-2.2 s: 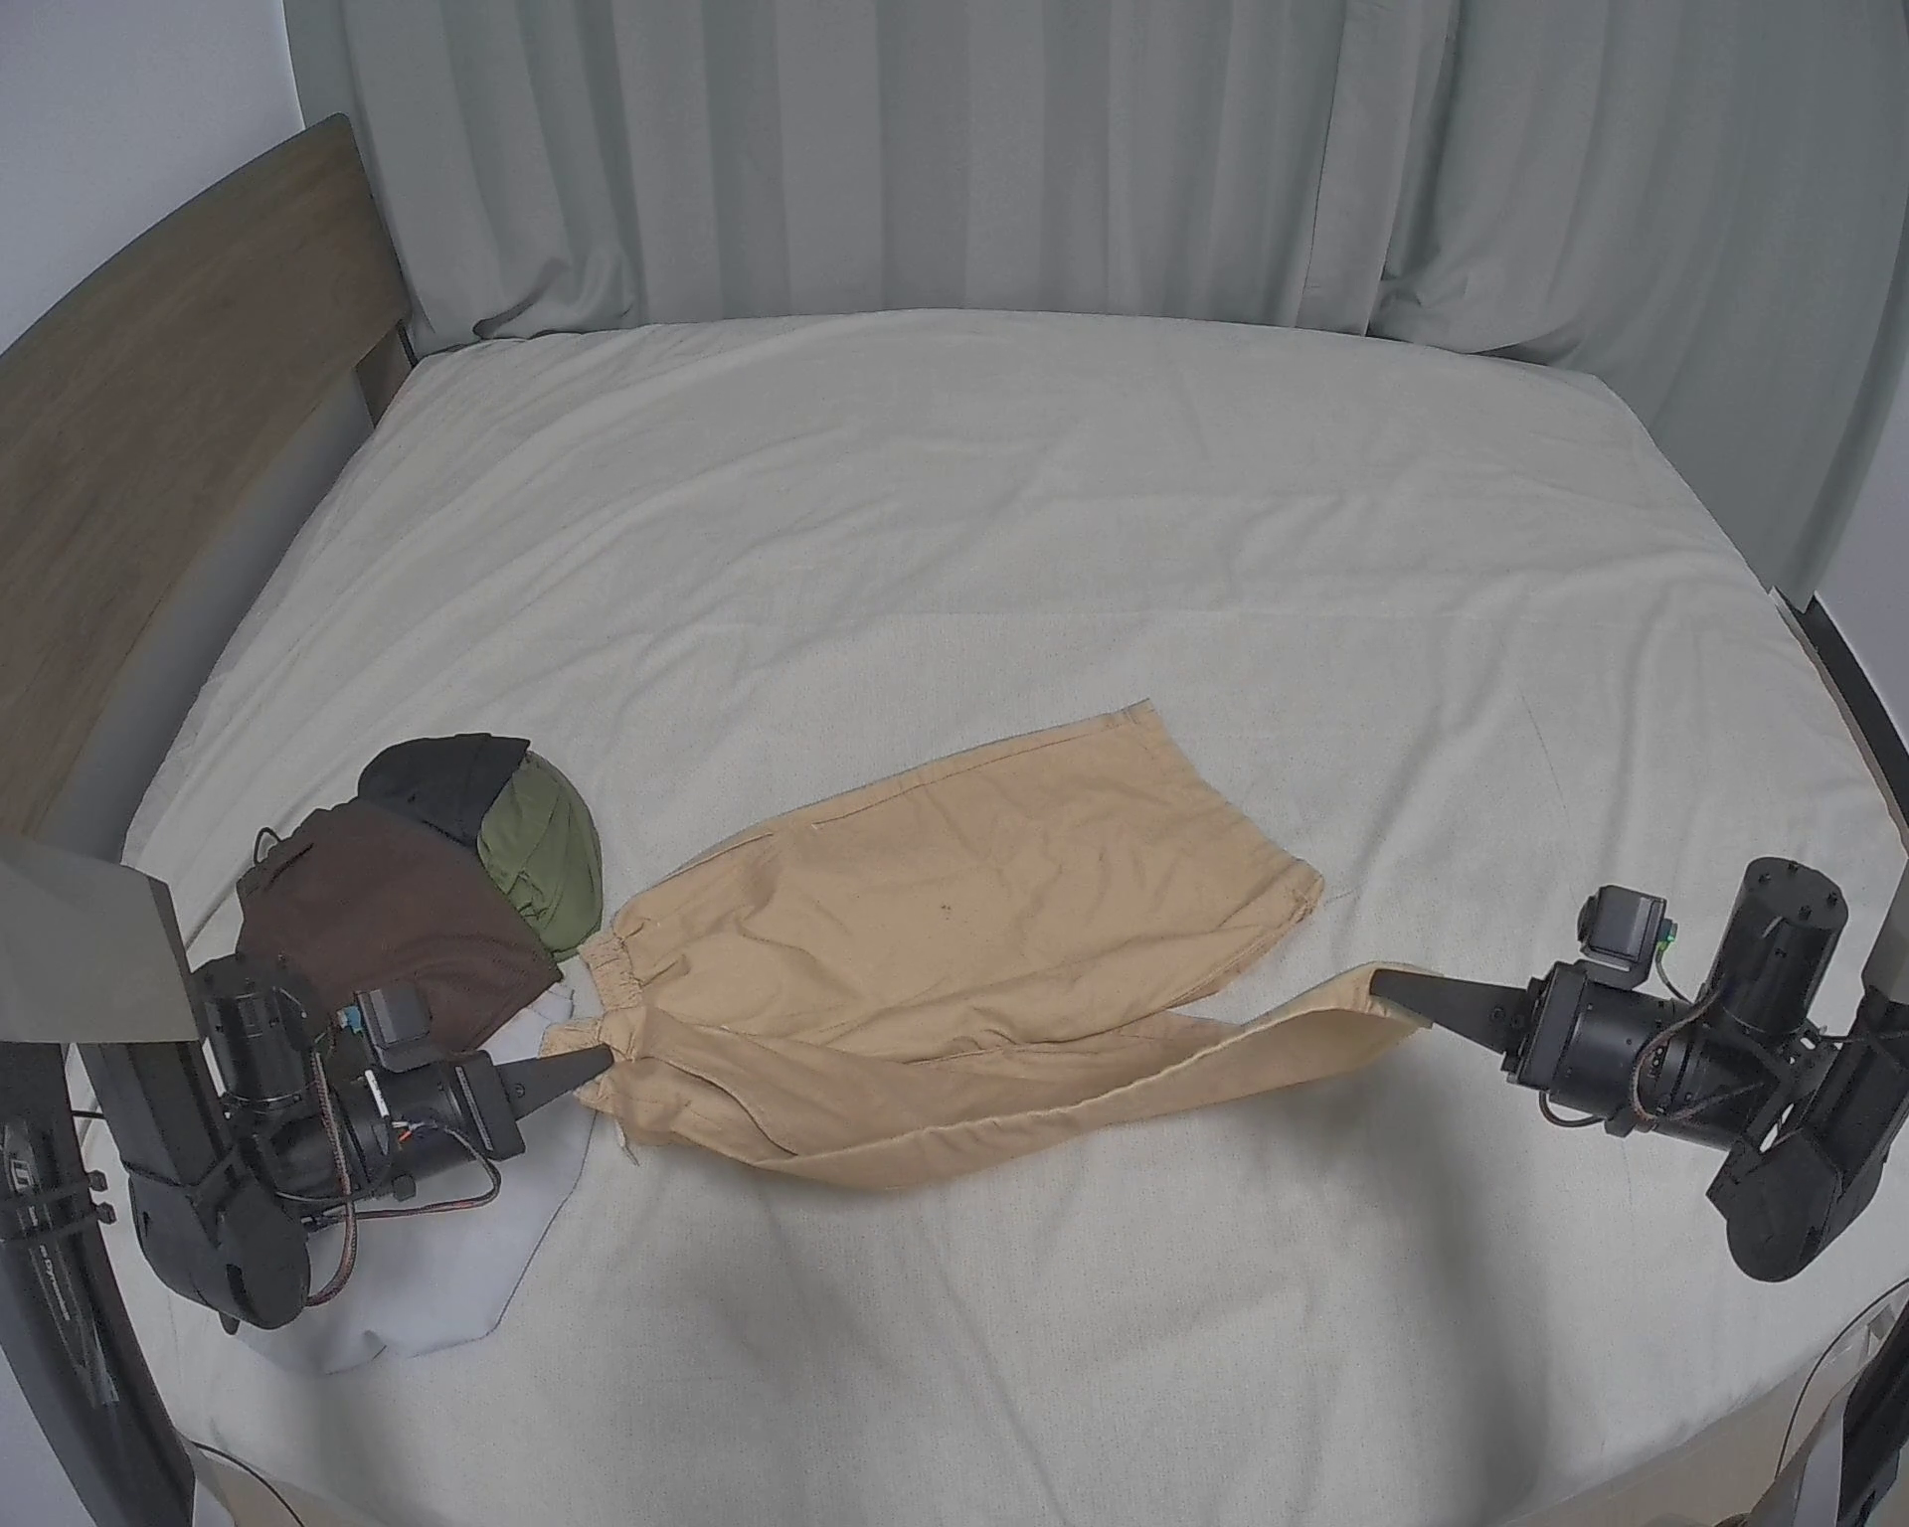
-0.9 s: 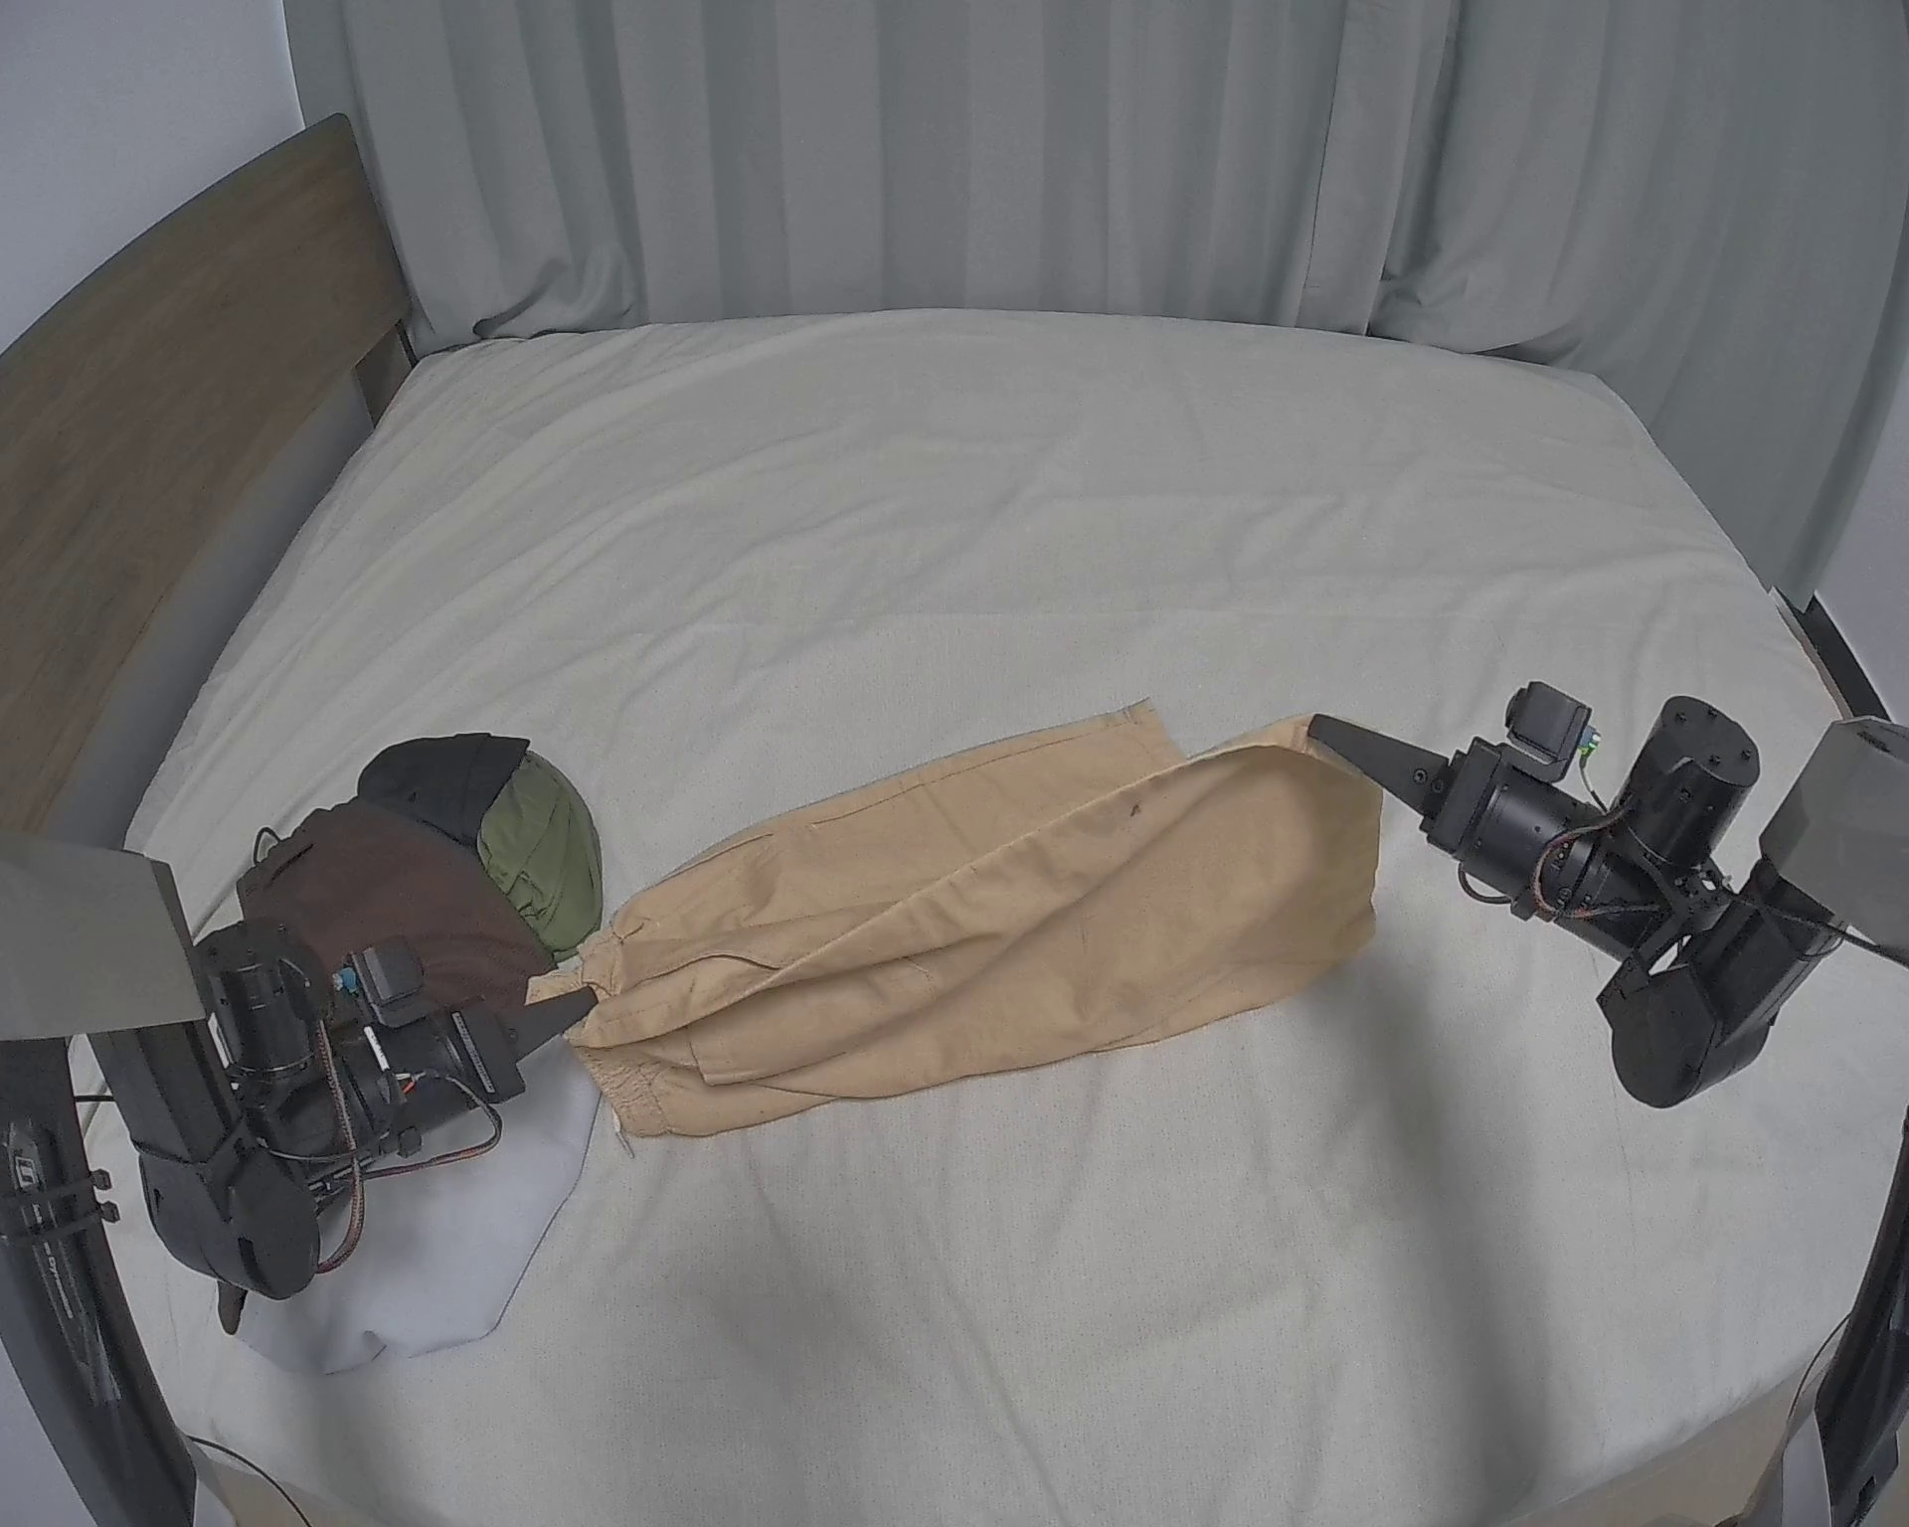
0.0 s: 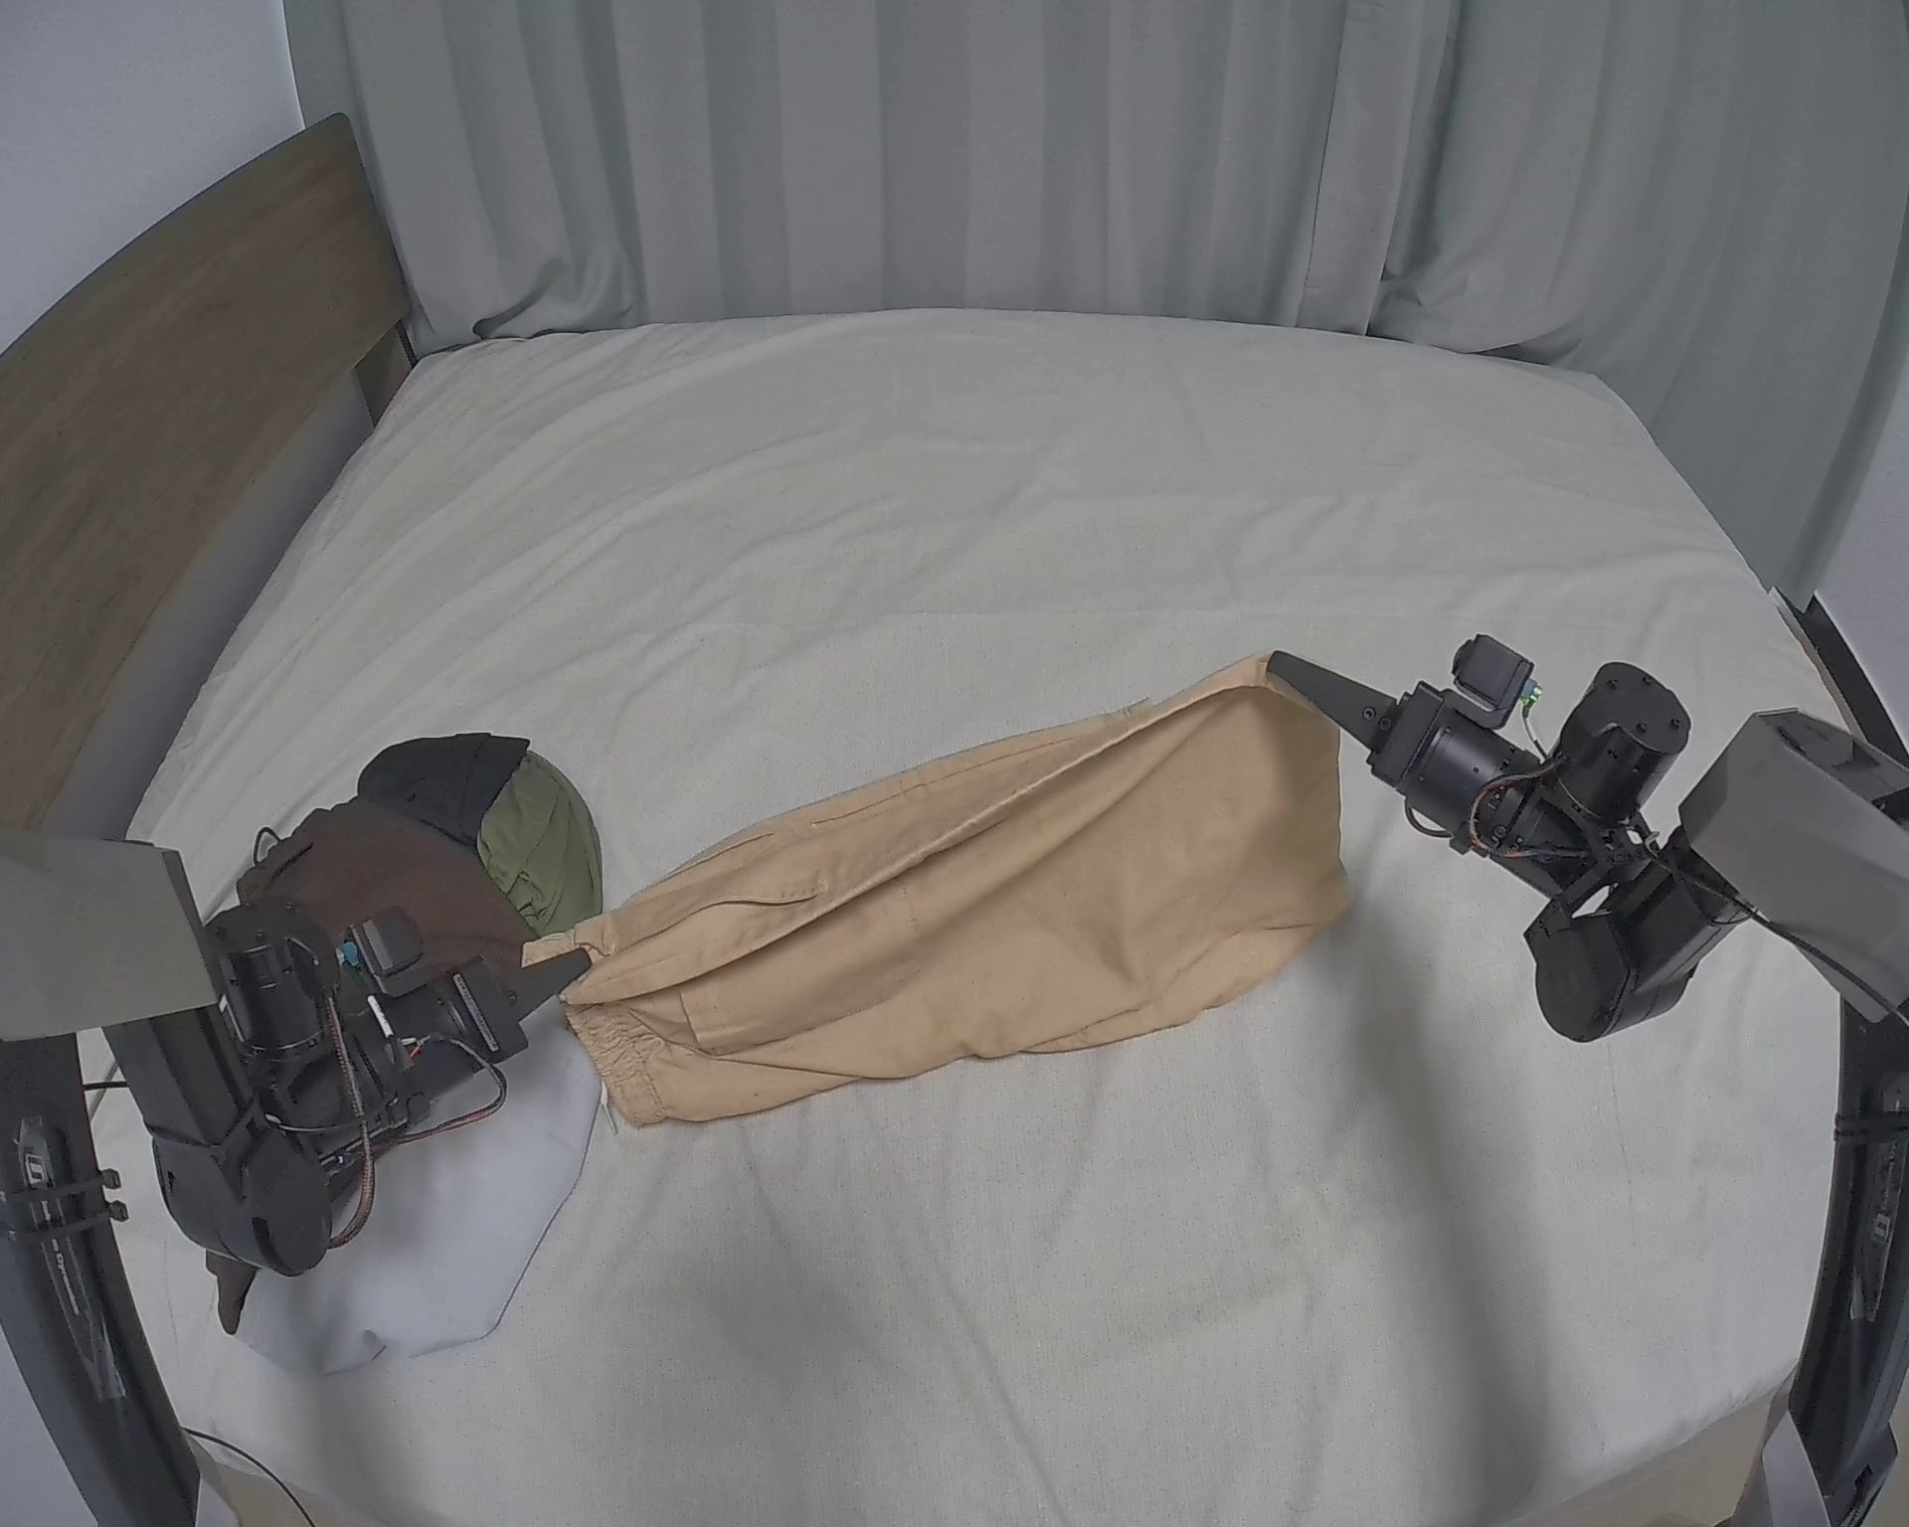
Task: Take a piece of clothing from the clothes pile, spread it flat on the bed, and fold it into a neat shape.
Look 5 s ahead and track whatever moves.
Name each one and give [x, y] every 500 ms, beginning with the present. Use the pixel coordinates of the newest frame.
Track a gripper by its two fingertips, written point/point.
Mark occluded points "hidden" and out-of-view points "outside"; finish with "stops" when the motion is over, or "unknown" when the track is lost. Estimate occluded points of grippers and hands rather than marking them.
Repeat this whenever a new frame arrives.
tan shorts: [987, 904] [977, 906] [967, 909] [949, 913] stops
robot's left gripper: [579, 964]/[584, 962] [577, 961]/[582, 958] [585, 958]/[590, 955] [594, 967]/[601, 962] [546, 932]/[605, 874] [507, 806]/[551, 731] [479, 651]/[508, 564] [482, 623]/[505, 534] [485, 624]/[508, 534] [486, 629]/[510, 540] [496, 635]/[520, 549]
robot's right gripper: [1279, 657]/[1280, 658] [1251, 648]/[1252, 649] [1227, 671]/[1228, 672] [1213, 699]/[1218, 702] [1177, 730]/[1213, 753] [1148, 836]/[1193, 852] [1140, 964]/[1191, 971] [1164, 1043]/[1223, 1043] [1120, 1032]/[1184, 1032] [1026, 999]/[1096, 1014] [1023, 987]/[1079, 1002]

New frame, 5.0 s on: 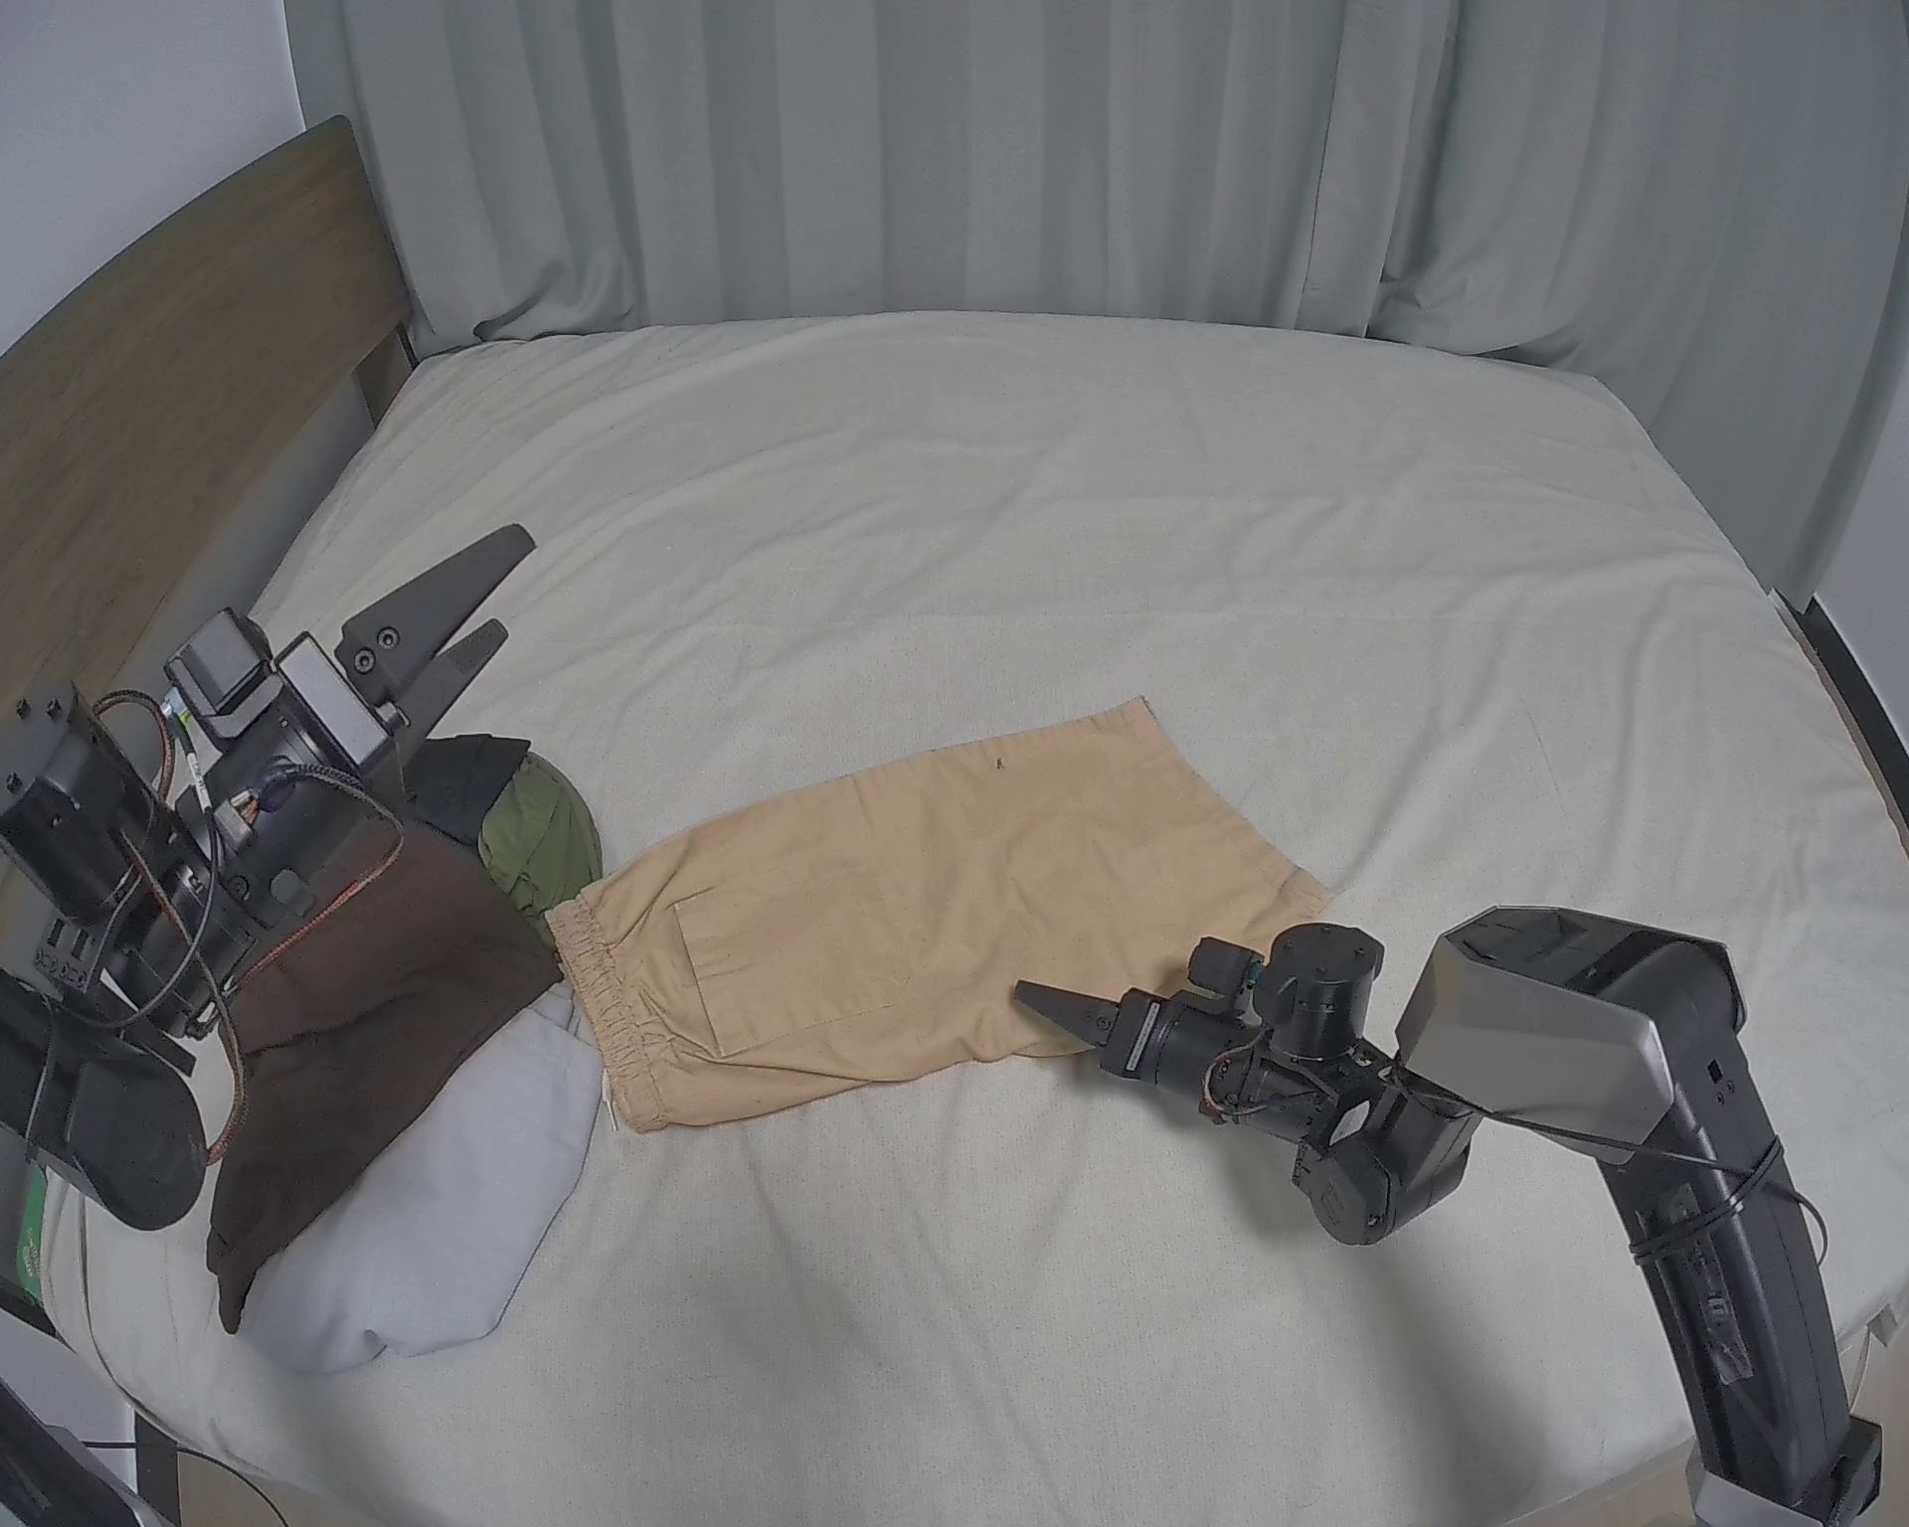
tan shorts: [934, 916] [937, 919] [957, 942] [994, 992] [1027, 1047] [1037, 1078] [1047, 1110] stops
robot's left gripper: [496, 635]/[520, 549] [501, 654]/[526, 571] [524, 693]/[557, 618] [542, 719]/[585, 654] [552, 727]/[596, 664] [556, 732]/[601, 671] [561, 729]/[611, 674] [584, 775]/[631, 748] [583, 815]/[612, 816] [592, 844]/[645, 879] [613, 888]/[673, 913]
robot's right gripper: [1023, 987]/[1079, 1002] [1058, 1007]/[1064, 1009] [1081, 1028]/[1086, 1030] [1126, 1105]/[1132, 1107] [1162, 1219]/[1170, 1221] [1175, 1254]/[1184, 1256] [1150, 1304]/[1242, 1310] [1171, 1168]/[1245, 1172] [1224, 890]/[1267, 912] [1320, 786]/[1365, 803] [1317, 788]/[1364, 805]

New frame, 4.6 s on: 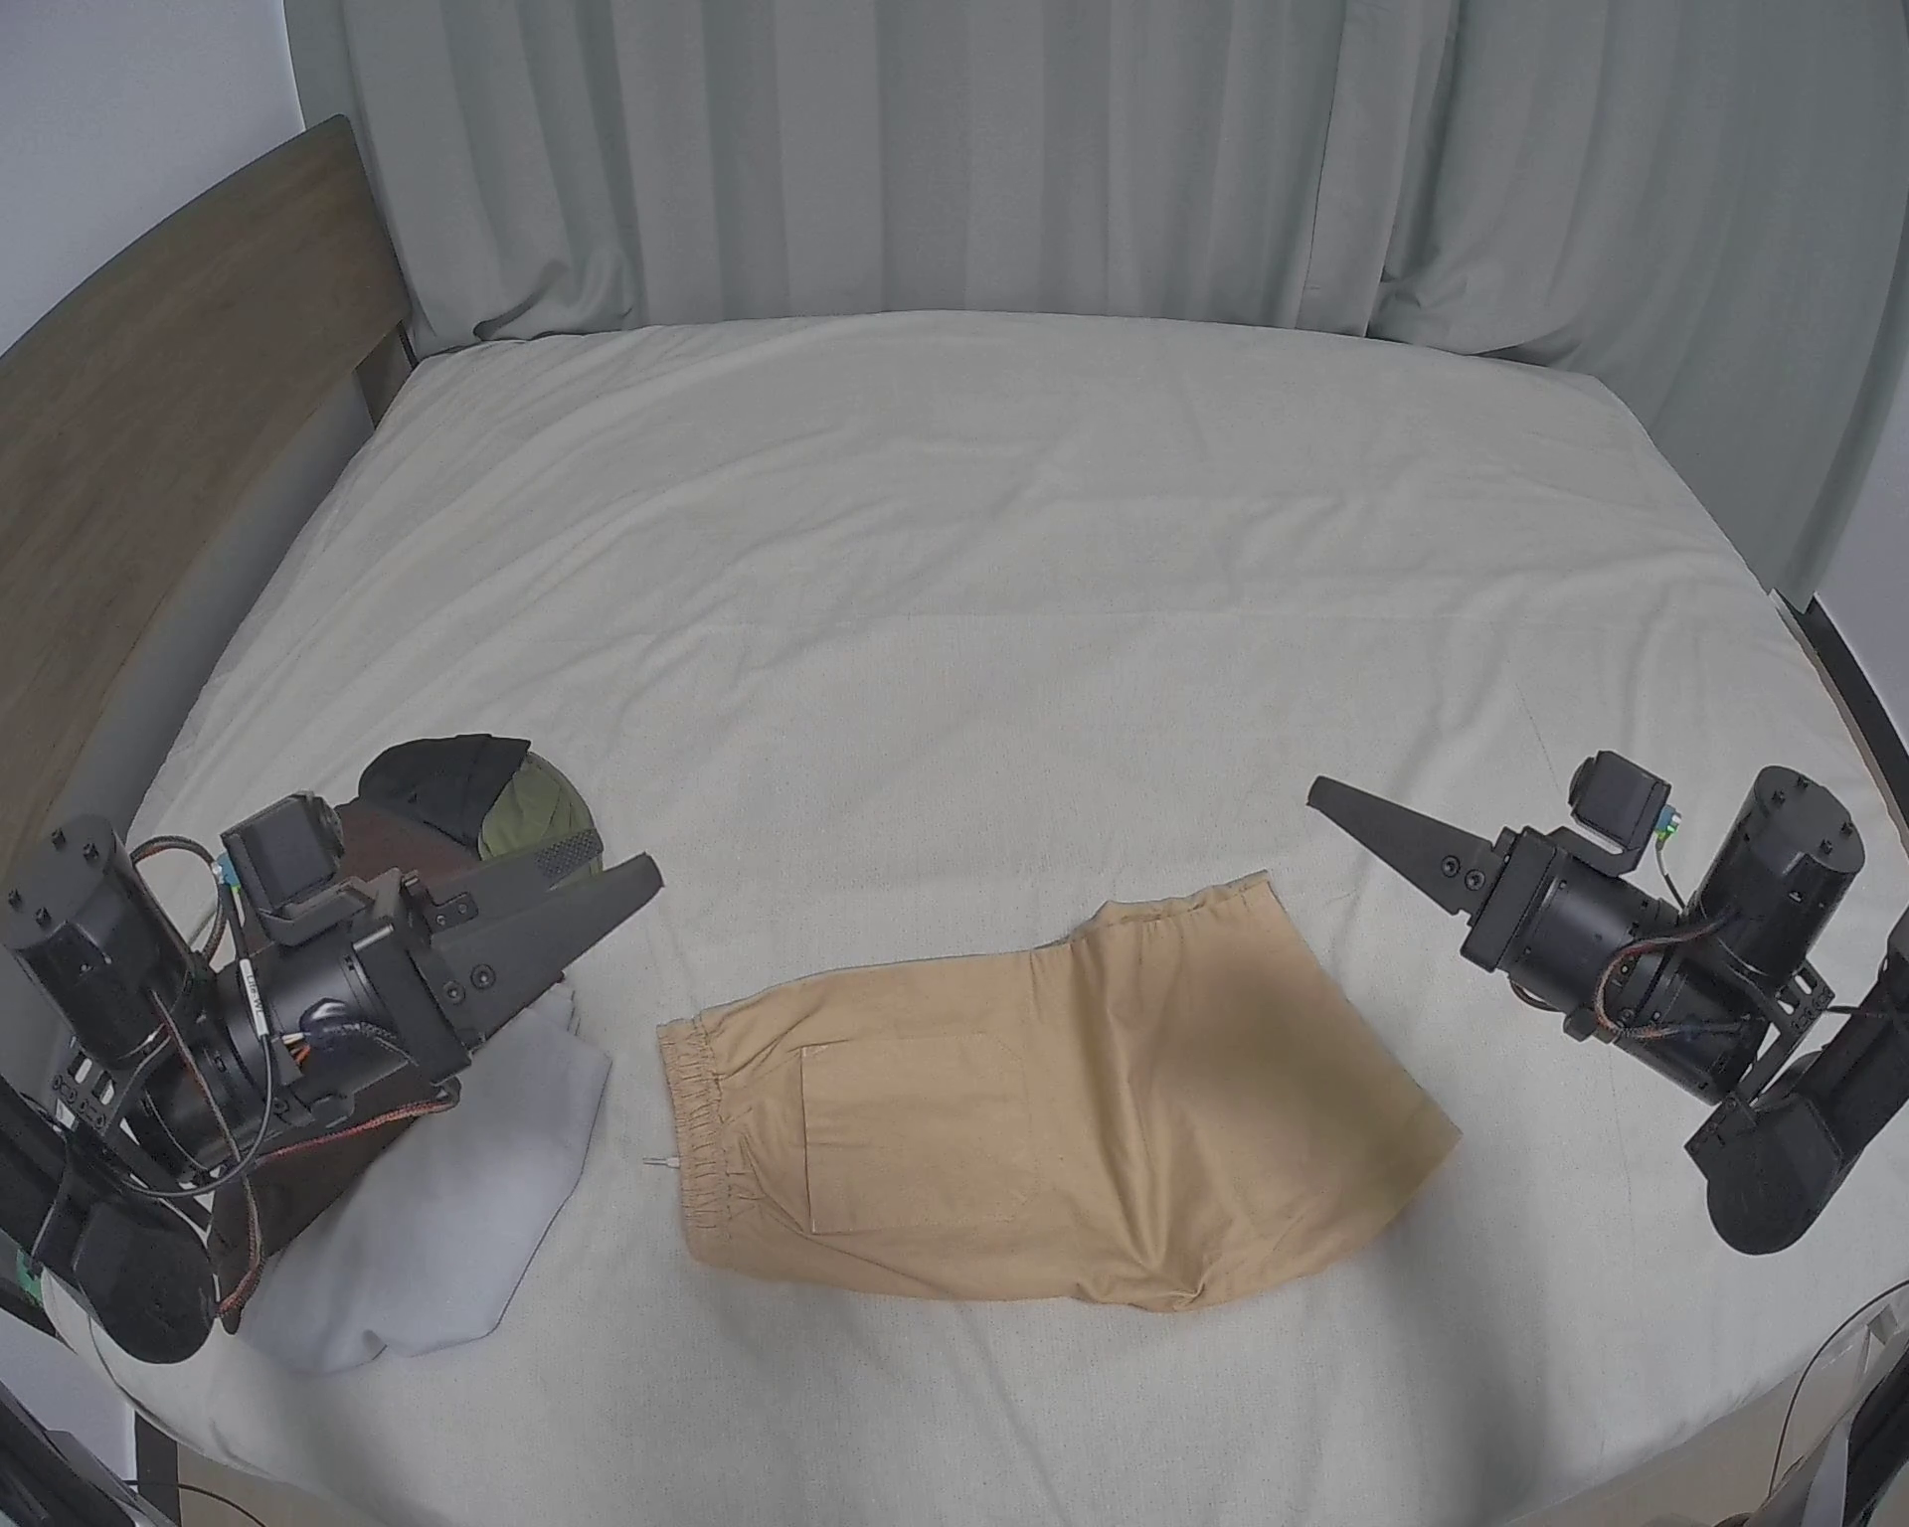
tan shorts: [1047, 1110] [1047, 1110] [1047, 1110] [1047, 1110] [1047, 1110] [1047, 1110] [1047, 1110] [1041, 1105] [1009, 1084] [981, 1070] [956, 1077]
robot's left gripper: [593, 845]/[647, 878] [619, 899]/[680, 922] [653, 984]/[726, 993] [681, 1112]/[763, 1105] [680, 1176]/[764, 1175] [706, 1167]/[790, 1155] [724, 1128]/[807, 1094] [756, 1121]/[765, 1118] [692, 1060]/[701, 1055] [646, 1024]/[654, 1019] [632, 1047]/[639, 1042]
robot's right gripper: [1320, 785]/[1366, 803] [1318, 788]/[1365, 805] [1312, 799]/[1362, 814] [1291, 835]/[1347, 843] [1282, 854]/[1341, 859] [1273, 866]/[1333, 870] [1270, 870]/[1331, 875] [1269, 874]/[1330, 878] [1264, 887]/[1327, 891] stops

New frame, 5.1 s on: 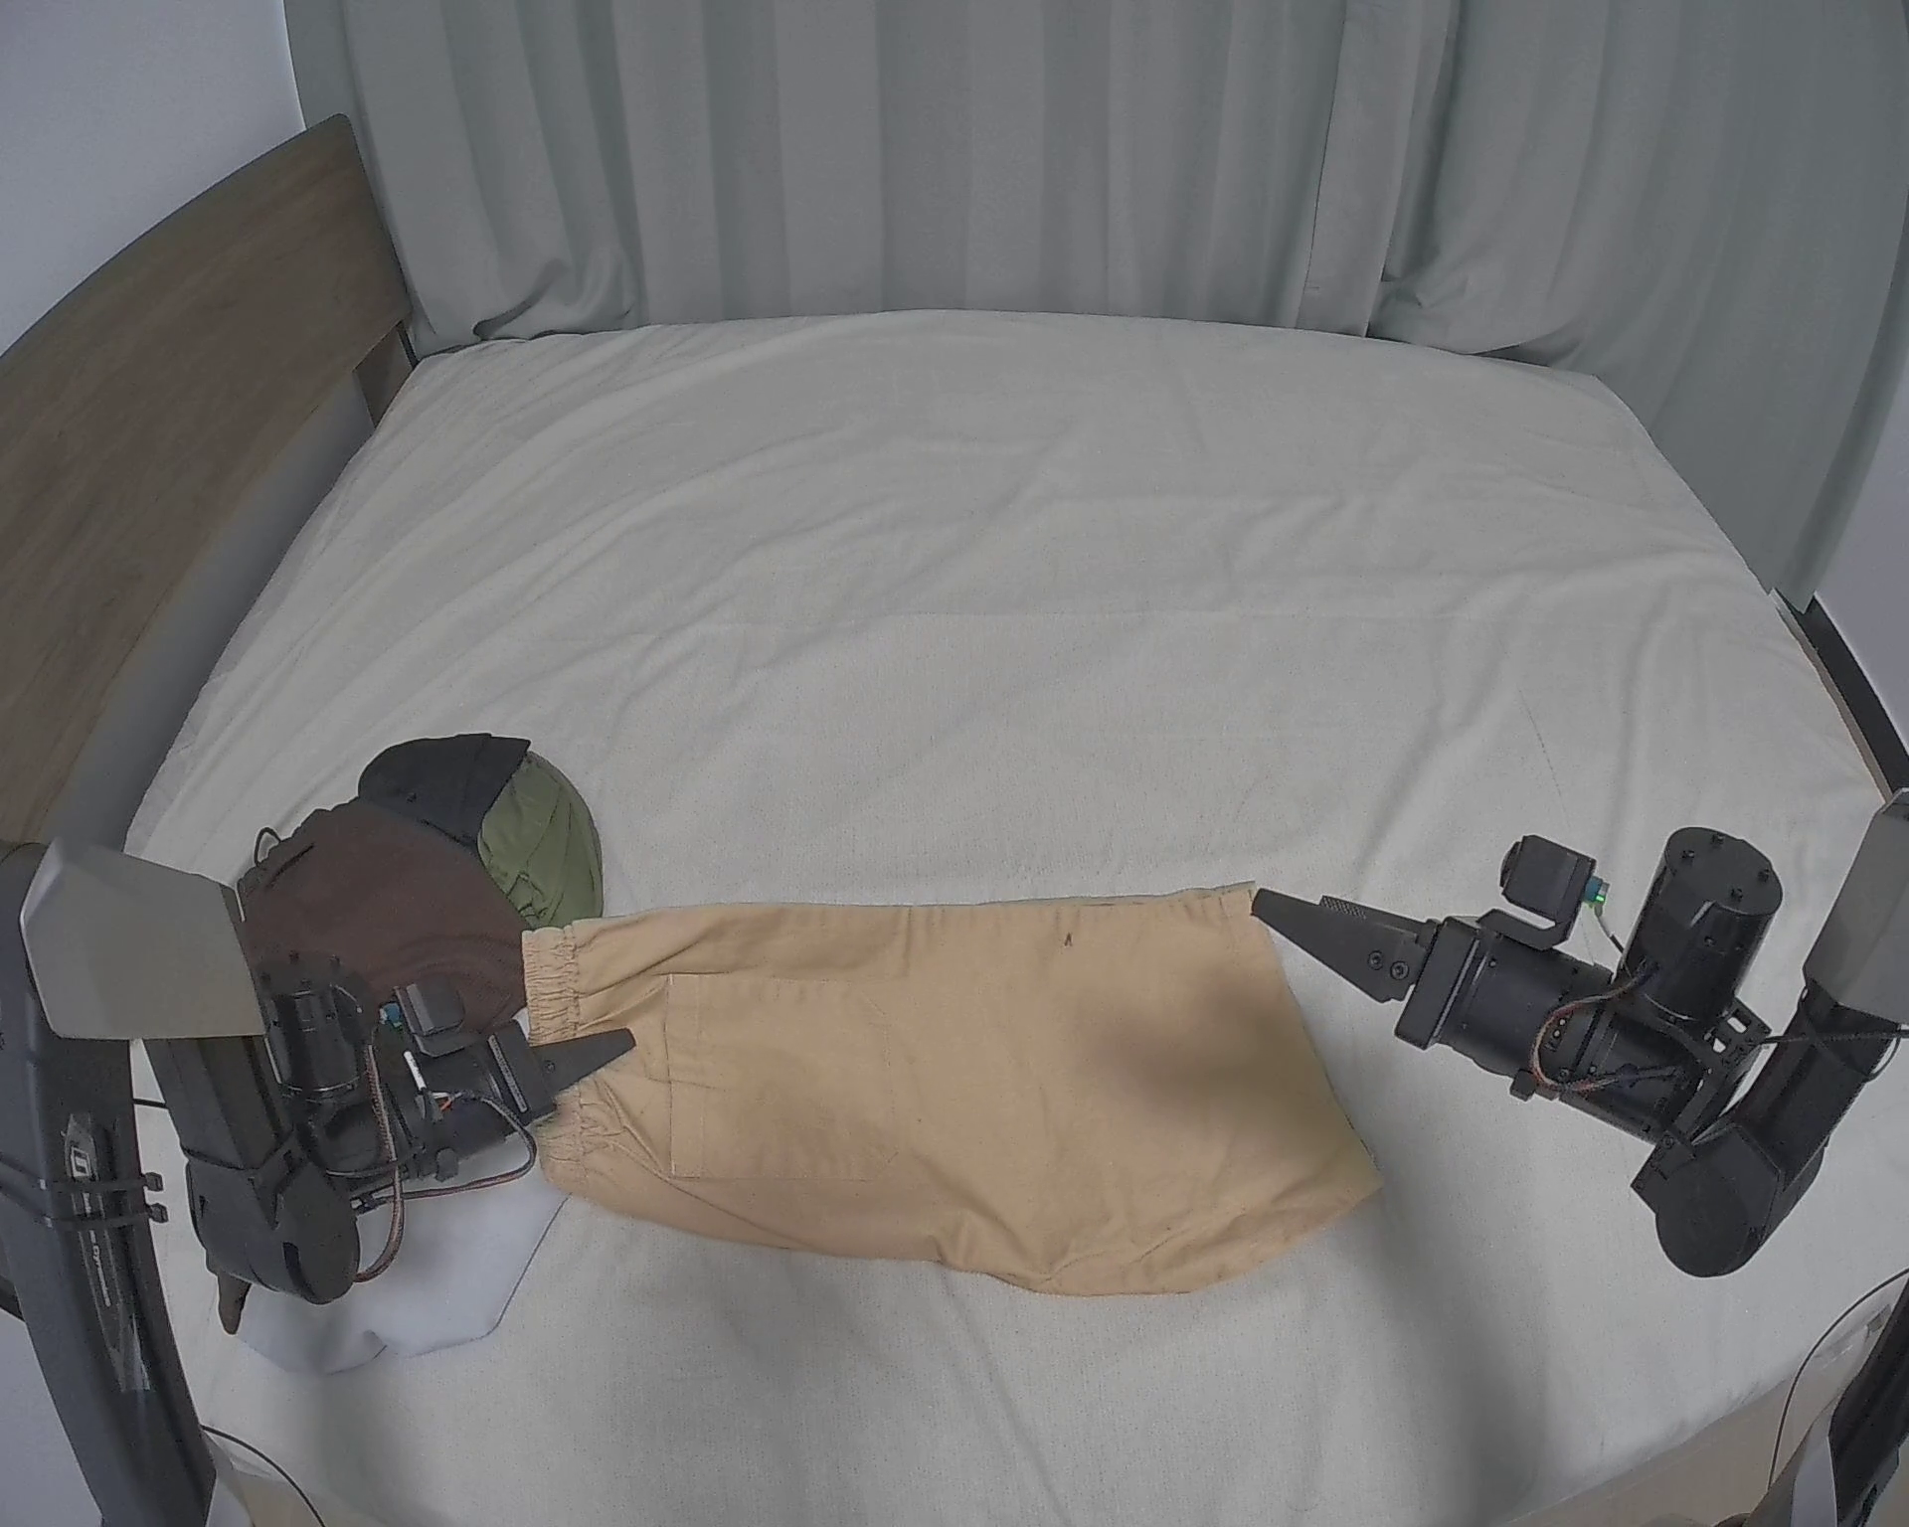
tan shorts: [951, 1080] [954, 1080] [963, 1071] [978, 1071] [1000, 1070] [1031, 1063] [1058, 1055] [1085, 1056] [1111, 1069] [1136, 1083] [1139, 1086]
robot's left gripper: [624, 1046]/[631, 1041] [630, 1037]/[636, 1032] [659, 999]/[665, 992] [698, 994]/[705, 988] [743, 985]/[750, 979] [824, 970]/[831, 963] [899, 960]/[906, 952] [984, 961]/[991, 952] [1051, 991]/[1057, 982] [1096, 1028]/[1102, 1019] [1101, 1035]/[1108, 1026]
robot's right gripper: [1263, 896]/[1326, 899] [1263, 895]/[1326, 899] [1265, 894]/[1328, 898] [1266, 894]/[1329, 898] [1261, 895]/[1324, 899] [1265, 883]/[1328, 888] [1278, 848]/[1340, 857] [1295, 825]/[1355, 837] stops

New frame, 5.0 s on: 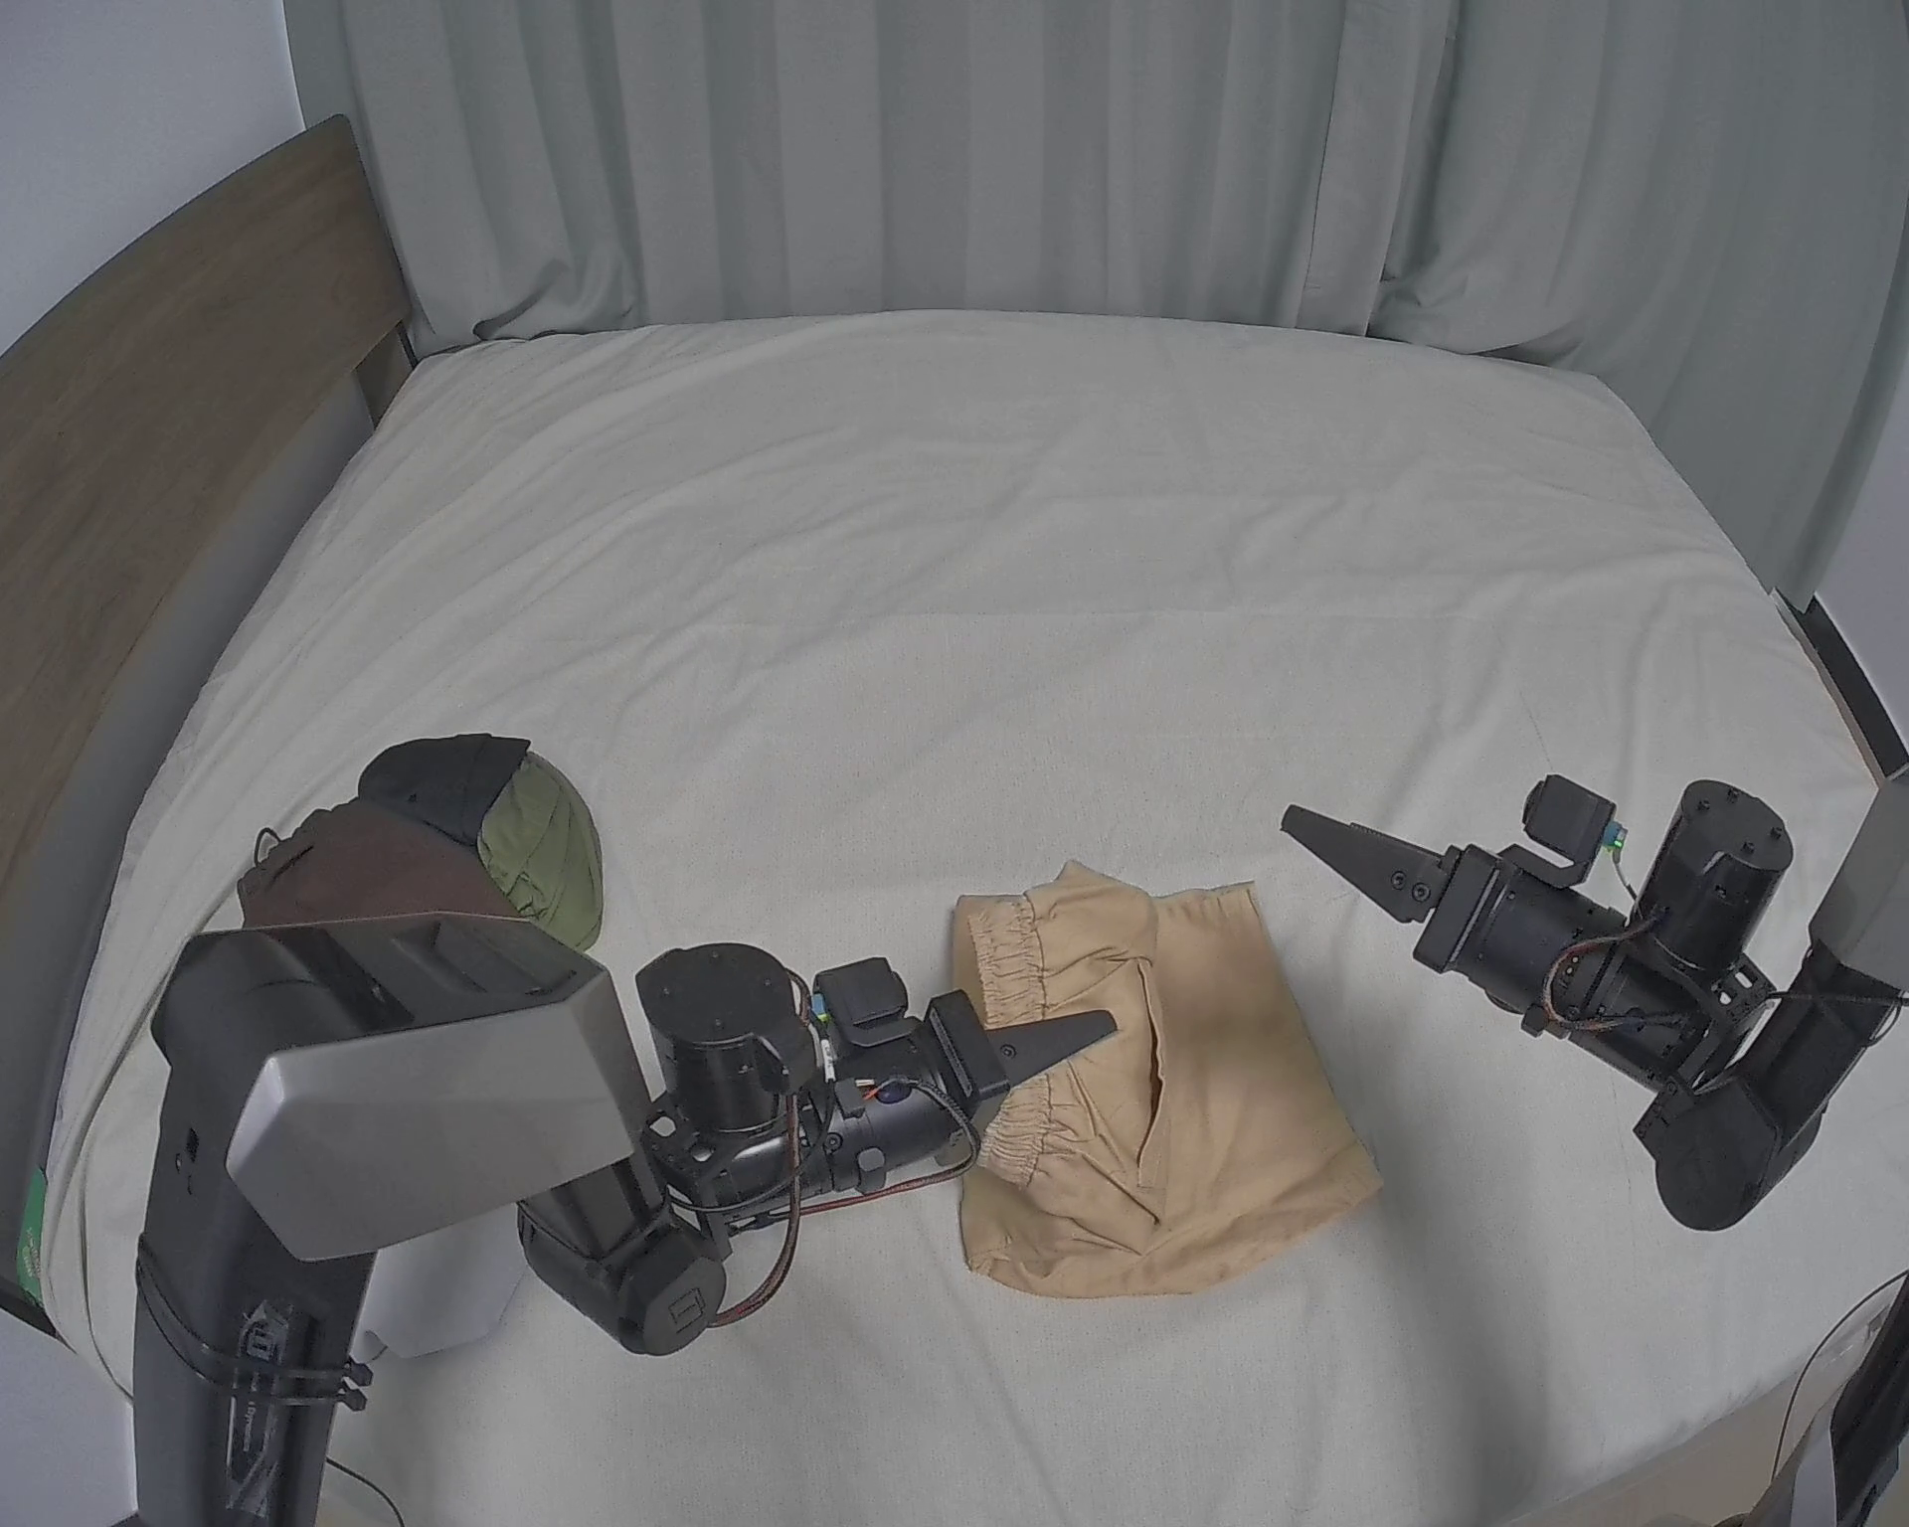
robot's left gripper: [1101, 1035]/[1108, 1026] [1078, 1057]/[1142, 991] [1042, 1040]/[1121, 996] [855, 937]/[948, 925] [769, 875]/[864, 871] [761, 859]/[857, 857] [754, 851]/[855, 858] [747, 847]/[855, 875] [757, 903]/[865, 1022] stops
robot's right gripper: [1292, 812]/[1353, 827] [1296, 820]/[1357, 835] [1257, 920]/[1324, 930] [1214, 1082]/[1290, 1089] [1216, 1194]/[1301, 1179] [1230, 1049]/[1309, 1049] [1252, 1036]/[1333, 1044] [1259, 1098]/[1342, 1084] [1332, 1188]/[1413, 1148] [1307, 1198]/[1386, 1178] [1248, 1194]/[1327, 1180]

